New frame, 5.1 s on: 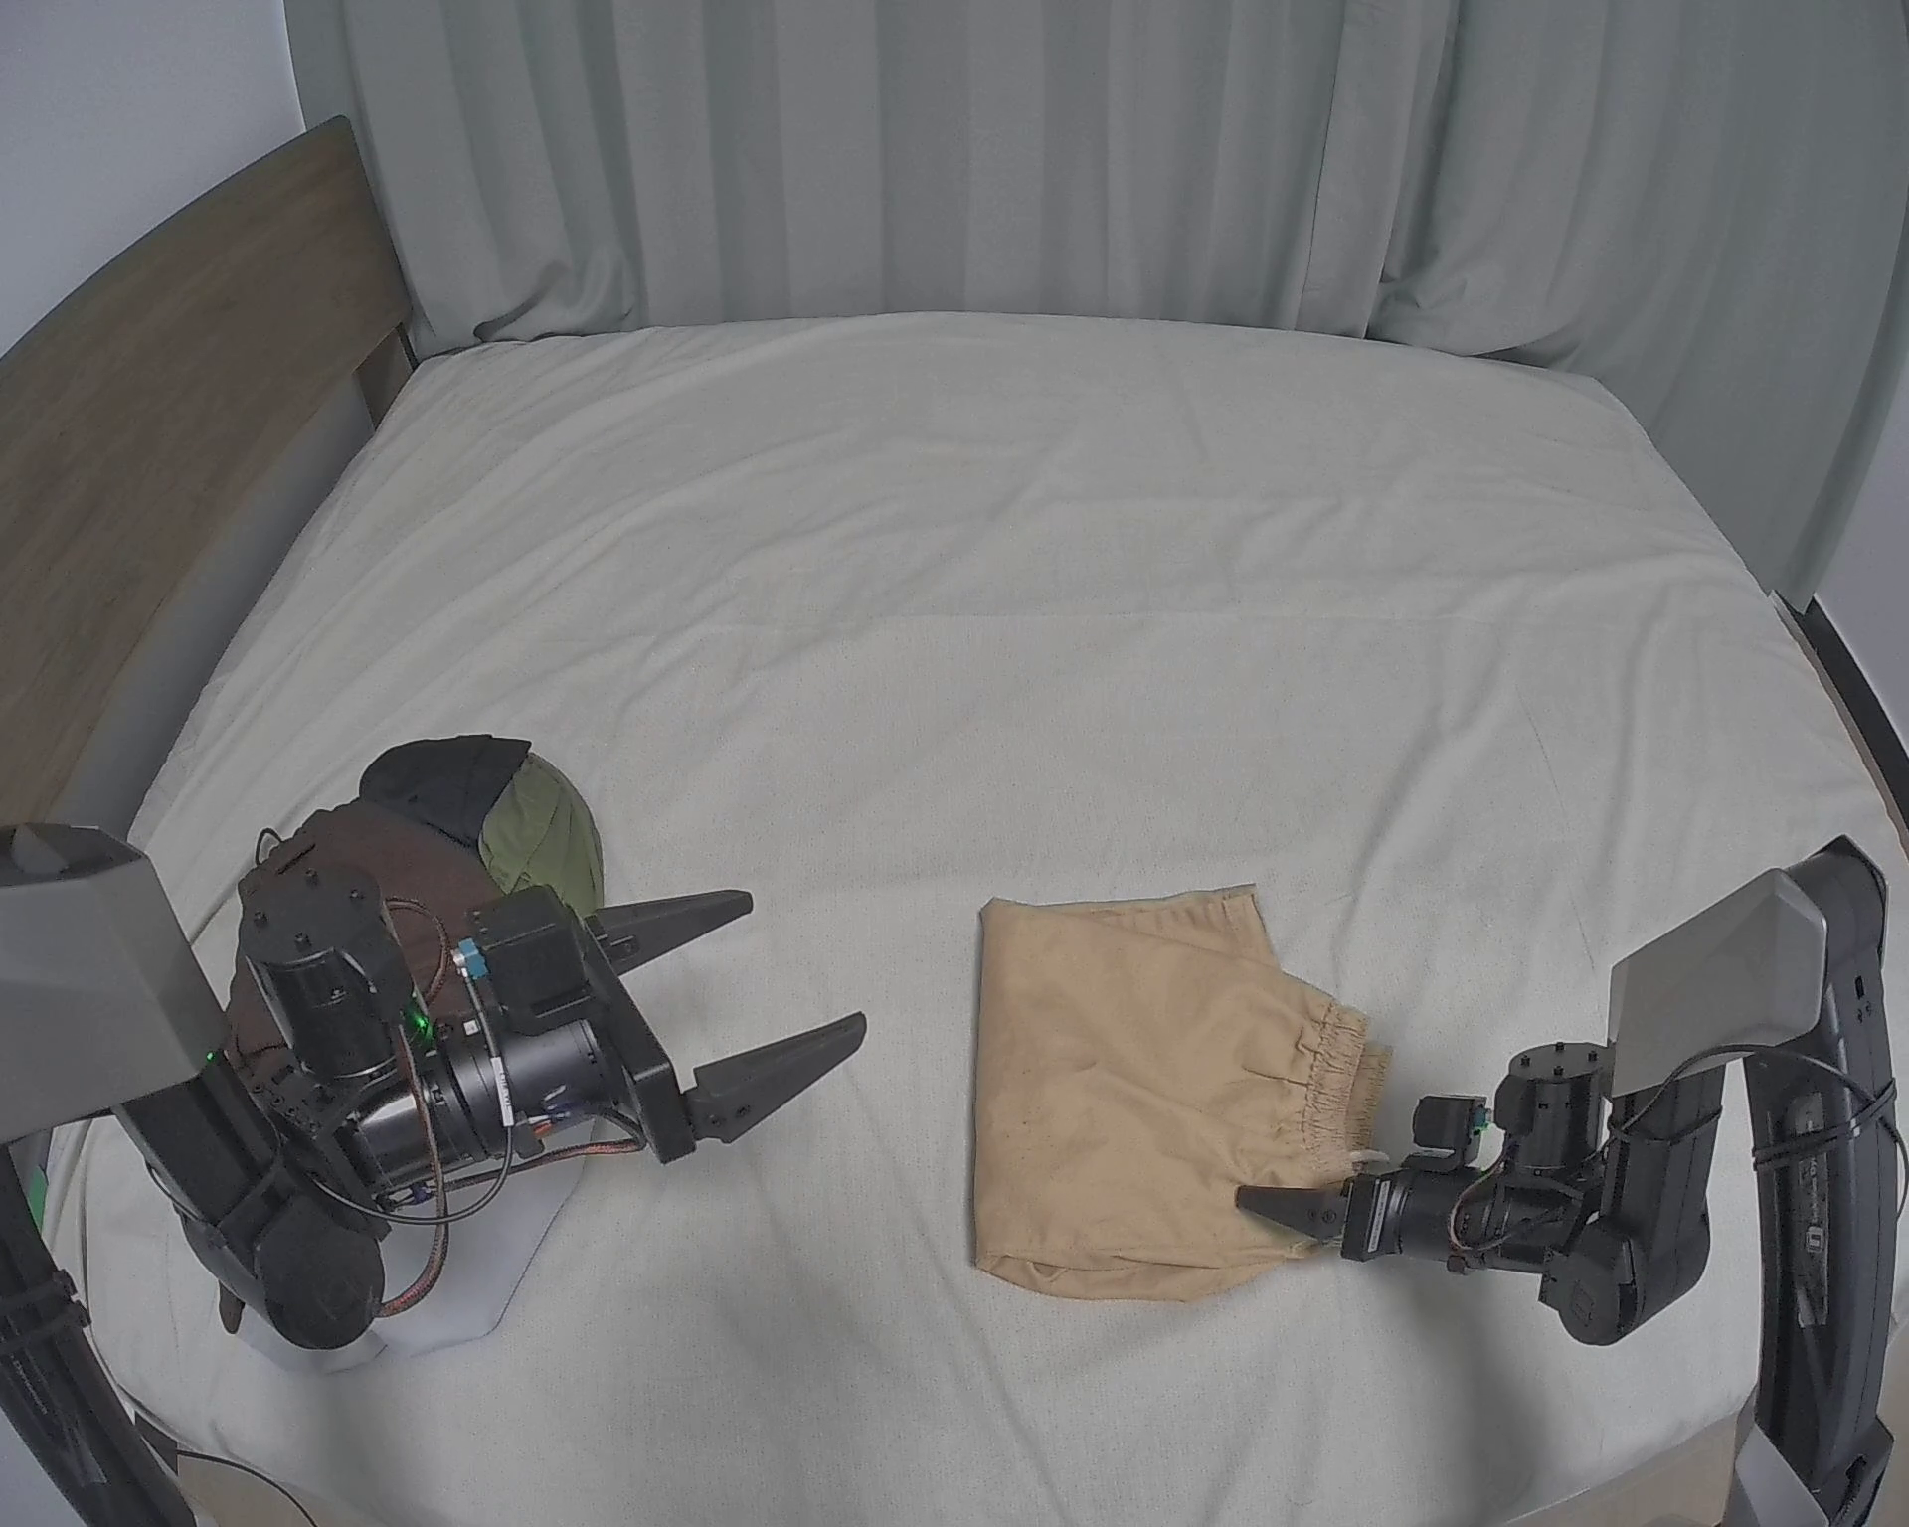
tan shorts: [1160, 1101] [1159, 1096] [1158, 1092] [1157, 1085] [1157, 1068] [1146, 1046] [1125, 1008] [1104, 948] [1082, 889] [1059, 825] [1046, 772]
robot's left gripper: [749, 907]/[857, 1027] [747, 903]/[855, 1024] [743, 898]/[852, 1019] [739, 889]/[849, 1012] [734, 883]/[844, 1008] [732, 872]/[844, 1003] [692, 797]/[808, 918] [639, 762]/[755, 873] [605, 737]/[718, 831] [587, 712]/[699, 800] [554, 709]/[663, 791]
robot's right gripper: [1245, 1188]/[1324, 1174] [1261, 1183]/[1311, 1174] [1274, 1182]/[1292, 1179] [1262, 1132]/[1281, 1126] [1260, 1083]/[1279, 1077] [1241, 1032]/[1258, 1027] [1208, 990]/[1225, 985] [1184, 932]/[1200, 927] [1158, 822]/[1173, 822] [1132, 728]/[1145, 732] [1102, 682]/[1116, 691]

